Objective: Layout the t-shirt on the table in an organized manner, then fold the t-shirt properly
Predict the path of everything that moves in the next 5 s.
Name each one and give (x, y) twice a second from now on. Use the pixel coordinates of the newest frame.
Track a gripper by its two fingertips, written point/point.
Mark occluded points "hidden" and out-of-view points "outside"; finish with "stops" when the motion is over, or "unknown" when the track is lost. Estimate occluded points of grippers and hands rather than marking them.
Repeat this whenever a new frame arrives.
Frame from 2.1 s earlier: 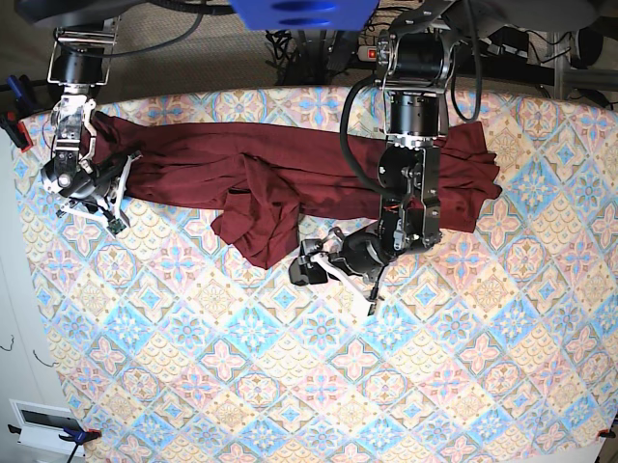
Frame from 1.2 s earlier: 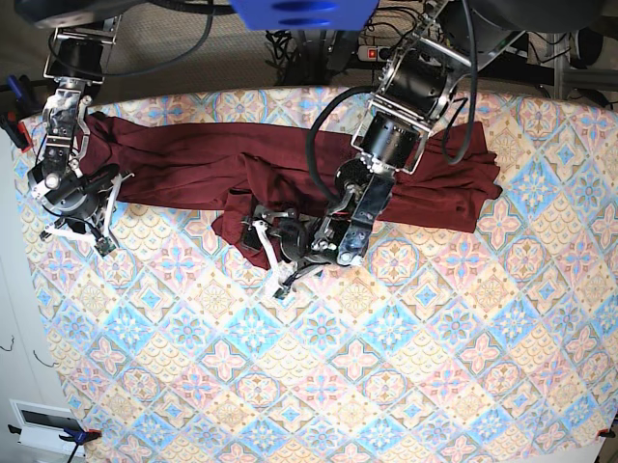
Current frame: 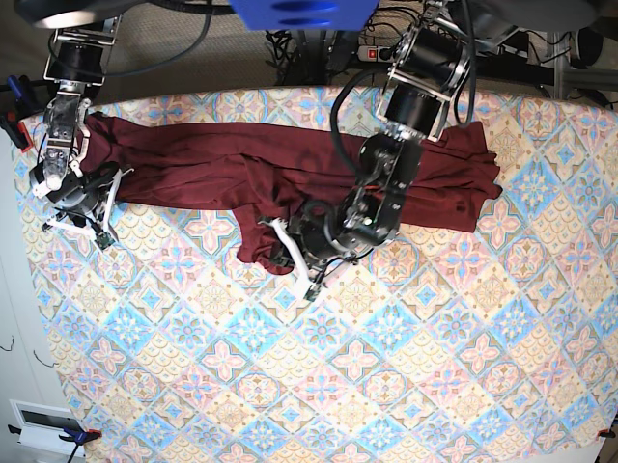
robot's left gripper: (265, 250)/(264, 250) (329, 230)/(328, 230) (386, 203)/(384, 202) (406, 179)/(380, 174) (372, 197)/(339, 188) (338, 184)/(325, 178) (340, 191)/(339, 191) (346, 197)/(329, 192) (337, 189)/(314, 181) (329, 191)/(328, 190) (392, 197)/(390, 197)
robot's right gripper: (101, 204)/(98, 206) (111, 201)/(108, 203) (119, 200)/(116, 202) stops

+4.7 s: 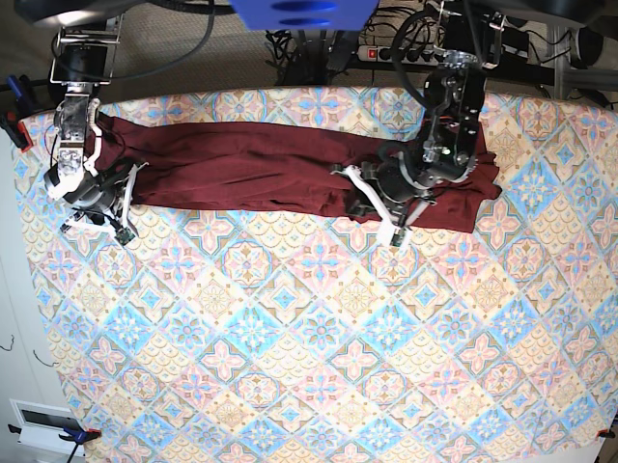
robot's left gripper: (347, 200)/(346, 200) (405, 197)/(404, 197) (393, 193)/(392, 193) (404, 189)/(403, 189) (415, 189)/(414, 189) (437, 190)/(435, 190) (455, 188)/(438, 188) (476, 182)/(449, 183) (452, 162)/(434, 162) (476, 184)/(475, 184) (483, 207)/(482, 208)
robot's right gripper: (117, 200)/(114, 202) (118, 200)/(116, 202) (149, 204)/(146, 207) (179, 185)/(176, 188) (176, 176)/(173, 179) stops

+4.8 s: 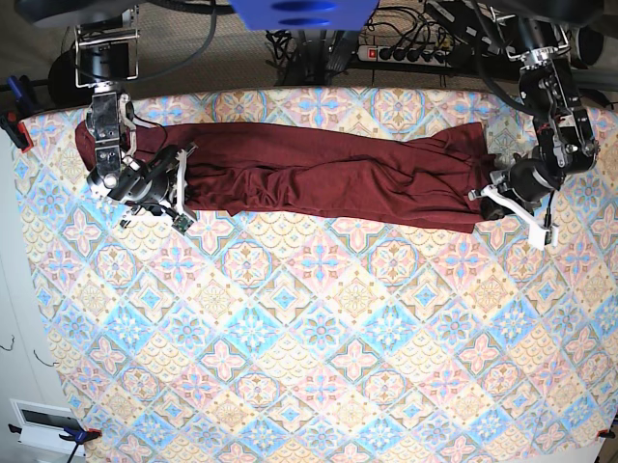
maroon t-shirt: (290, 173) (290, 173) (290, 173) (290, 173) (289, 173) (305, 172) (326, 171) (334, 170) (318, 169) (295, 164) (290, 163)
robot's left gripper: (482, 205)/(481, 205) (488, 196)/(472, 200) (517, 178)/(491, 188) (488, 179)/(463, 188) (451, 172)/(432, 177) (454, 181)/(451, 182) (514, 195)/(511, 196) (531, 193)/(528, 194) (467, 191)/(464, 190) (382, 174)/(378, 173) (341, 159)/(338, 159)
robot's right gripper: (177, 176)/(174, 178) (177, 176)/(174, 178) (177, 176)/(174, 178) (177, 176)/(174, 178) (177, 176)/(174, 178) (177, 177)/(174, 179) (175, 181)/(173, 184) (180, 187)/(178, 190) (140, 200)/(137, 203) (121, 201)/(118, 203) (121, 201)/(118, 204)

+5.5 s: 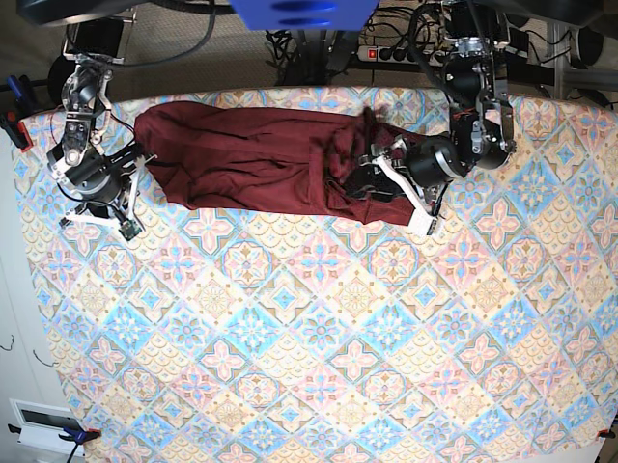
maroon t-shirt: (285, 162) (286, 162) (287, 162) (287, 162) (286, 161) (286, 161) (290, 162) (295, 164) (301, 164) (295, 163) (252, 167)
robot's left gripper: (370, 184)/(348, 179) (412, 176)/(388, 169) (402, 166)/(399, 165) (389, 161)/(388, 161) (387, 156)/(386, 156) (386, 156)/(386, 156) (387, 156)/(386, 156) (386, 156)/(386, 156) (386, 159)/(385, 158) (386, 176)/(385, 176) (386, 181)/(385, 181)
robot's right gripper: (122, 201)/(118, 203) (119, 177)/(114, 181) (125, 152)/(110, 162) (137, 141)/(123, 151) (143, 127)/(124, 136) (160, 129)/(142, 135) (181, 130)/(163, 136) (215, 144)/(198, 149) (234, 144)/(217, 150) (234, 144)/(231, 145) (154, 188)/(151, 189)

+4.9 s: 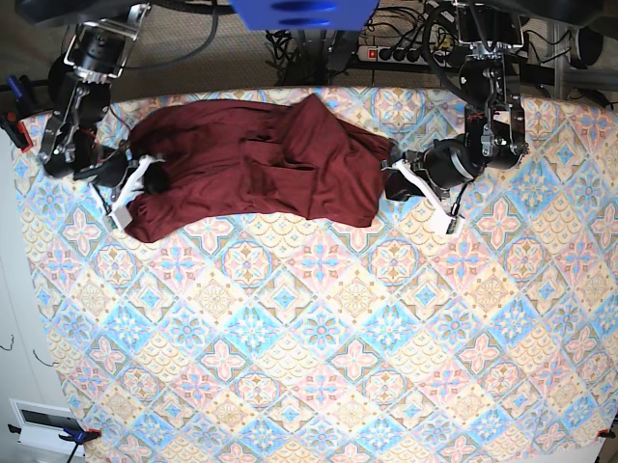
maroon t-shirt: (256, 165) (236, 176) (240, 182) (264, 180) (280, 182) (276, 179) (276, 179) (282, 180) stops
robot's left gripper: (388, 184)/(387, 183) (336, 156)/(336, 156) (292, 159)/(292, 159) (295, 163)/(295, 163) (297, 165)/(297, 165) (331, 169)/(331, 169) (331, 168)/(331, 168) (355, 179)/(355, 179) (362, 186)/(361, 186) (333, 149)/(332, 149) (333, 142)/(312, 137)
robot's right gripper: (164, 175)/(161, 176) (142, 194)/(139, 195) (181, 209)/(177, 211) (270, 191)/(267, 194) (306, 189)/(293, 204) (219, 209)/(203, 219) (229, 194)/(219, 201) (286, 181)/(278, 192) (311, 152)/(305, 164) (244, 208)/(235, 218) (235, 210)/(226, 220)

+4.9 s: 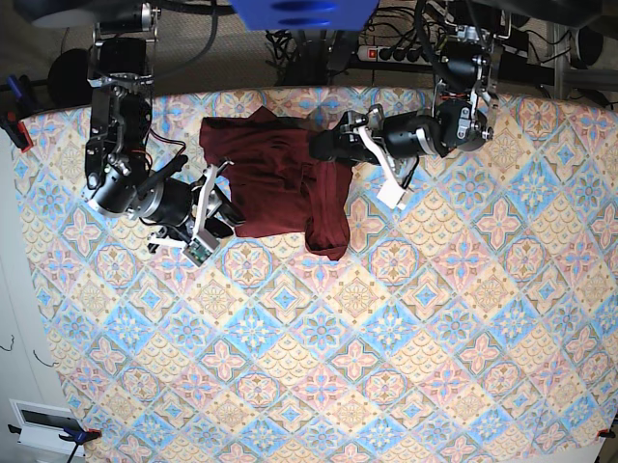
maroon t-shirt: (281, 178) (289, 177) (296, 176) (298, 176) (294, 176) (286, 176) stops
robot's left gripper: (335, 146)/(314, 140) (317, 144)/(315, 144) (363, 146)/(361, 145) (366, 138)/(364, 138) (353, 148)/(351, 148) (361, 146)/(359, 146) (354, 161)/(352, 160) (395, 169)/(382, 169) (334, 124)/(334, 124) (317, 119)/(317, 119) (322, 163)/(321, 163)
robot's right gripper: (235, 210)/(226, 220) (235, 211)/(226, 221) (252, 201)/(243, 211) (242, 223)/(234, 234) (252, 211)/(245, 222) (187, 223)/(179, 233) (185, 224)/(177, 234) (185, 224)/(177, 235) (177, 247)/(176, 247) (221, 226)/(221, 226) (205, 189)/(205, 189)

